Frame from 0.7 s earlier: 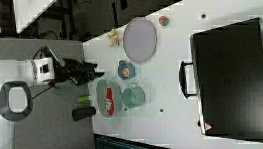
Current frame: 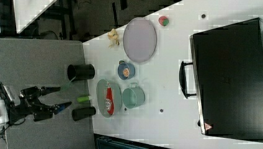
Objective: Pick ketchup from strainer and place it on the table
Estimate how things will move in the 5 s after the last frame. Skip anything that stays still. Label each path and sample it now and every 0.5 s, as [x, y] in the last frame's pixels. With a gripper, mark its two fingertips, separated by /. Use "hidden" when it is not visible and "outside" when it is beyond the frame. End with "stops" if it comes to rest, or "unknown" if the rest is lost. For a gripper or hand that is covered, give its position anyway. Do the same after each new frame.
red ketchup bottle: [109, 100] [109, 100] [109, 100] [109, 100] [109, 100] [105, 102] [98, 104] [91, 107] [81, 100] [85, 91] [102, 82]
black robot gripper: [60, 88]/[72, 103] [68, 94]/[78, 101] [76, 98]/[85, 101] [85, 102]/[93, 102] [100, 102]/[107, 102] [100, 104]/[107, 105] [94, 107]/[101, 108] [88, 110]/[94, 111] [79, 103]/[85, 104] [83, 94]/[89, 94] [100, 85]/[107, 85]

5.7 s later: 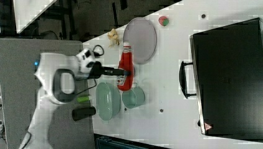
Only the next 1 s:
red ketchup bottle: [125, 69] [141, 79] [155, 88]
black robot gripper: [123, 73]/[130, 73] [137, 81]/[144, 81] [150, 89]/[156, 89]

